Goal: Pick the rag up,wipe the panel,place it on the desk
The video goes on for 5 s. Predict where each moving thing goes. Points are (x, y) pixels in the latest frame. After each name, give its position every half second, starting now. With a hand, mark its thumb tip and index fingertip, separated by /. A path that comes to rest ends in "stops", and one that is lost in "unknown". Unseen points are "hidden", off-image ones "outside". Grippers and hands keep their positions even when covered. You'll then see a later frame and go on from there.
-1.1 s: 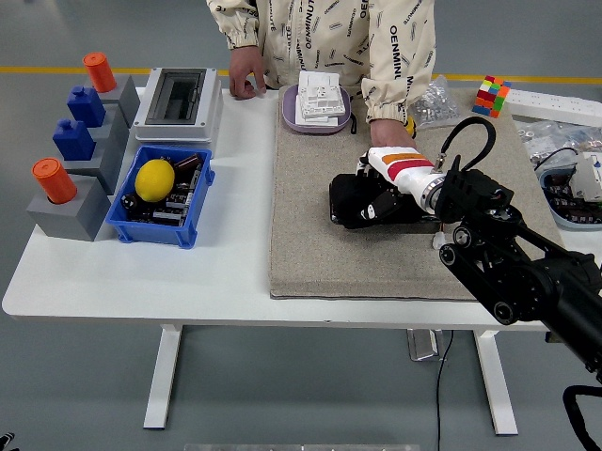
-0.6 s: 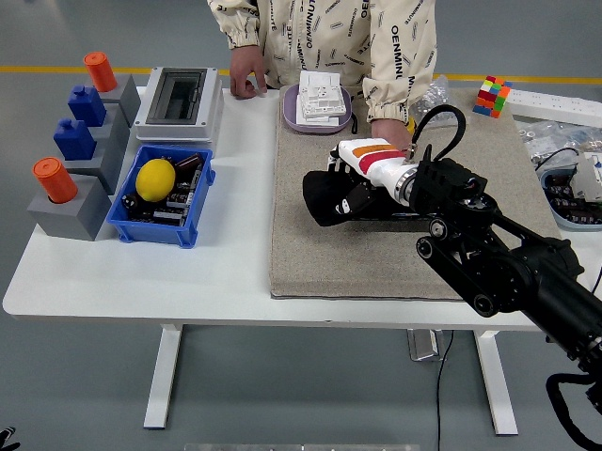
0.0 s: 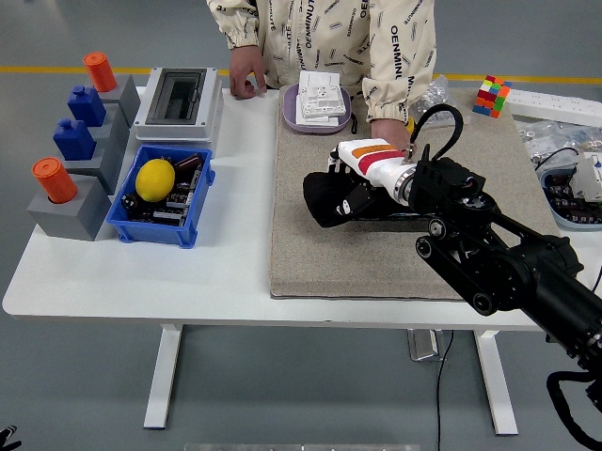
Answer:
black rag with red trim: (350, 197) (382, 195) (444, 192) (493, 197) (519, 200) (522, 202) (517, 206) stops
right robot hand: (337, 210)/(330, 174) (370, 208)/(365, 171) (426, 203)/(426, 166) (472, 209)/(475, 171) (502, 210)/(504, 172) (504, 210)/(508, 173) (497, 211)/(505, 176) (498, 210)/(504, 173) (503, 206)/(510, 166) (511, 198)/(519, 157) (517, 188)/(531, 145)
human hand on the left: (263, 91)/(251, 96) (264, 91)/(252, 96) (264, 91)/(253, 96) (264, 91)/(253, 96) (263, 91)/(252, 96) (260, 88)/(250, 95) (260, 88)/(252, 95) (260, 88)/(252, 94) (260, 81)/(253, 87) (266, 57)/(258, 66) (306, 24)/(299, 40)
human hand on the right: (390, 167)/(372, 169) (393, 168)/(373, 170) (395, 170)/(373, 171) (399, 169)/(376, 169) (394, 169)/(373, 170) (394, 169)/(373, 170) (394, 169)/(373, 170) (394, 169)/(373, 170) (394, 167)/(372, 170) (396, 165)/(372, 170) (398, 125)/(391, 132)

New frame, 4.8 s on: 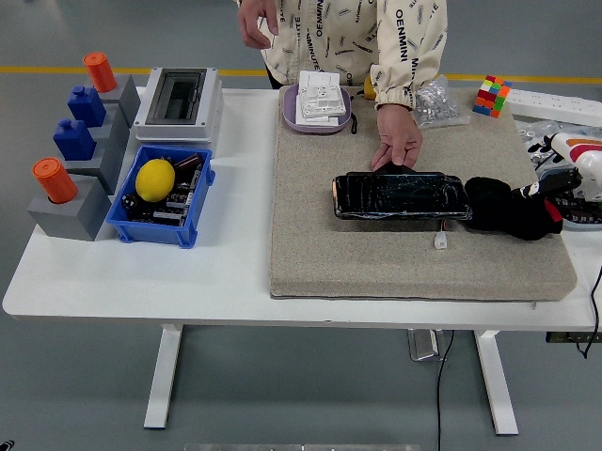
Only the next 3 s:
right robot hand: (516, 193)/(527, 150) (518, 181)/(538, 138) (519, 181)/(540, 138) (518, 177)/(542, 133) (514, 173)/(539, 127) (511, 168)/(536, 119) (507, 172)/(531, 124)
human hand on the left: (276, 33)/(267, 47) (352, 10)/(346, 30) (391, 136)/(393, 152) (391, 164)/(403, 154) (399, 168)/(408, 160) (398, 169)/(411, 163) (398, 169)/(412, 166)
human hand on the right: (397, 164)/(373, 169) (399, 66)/(417, 75) outside outside outside outside outside

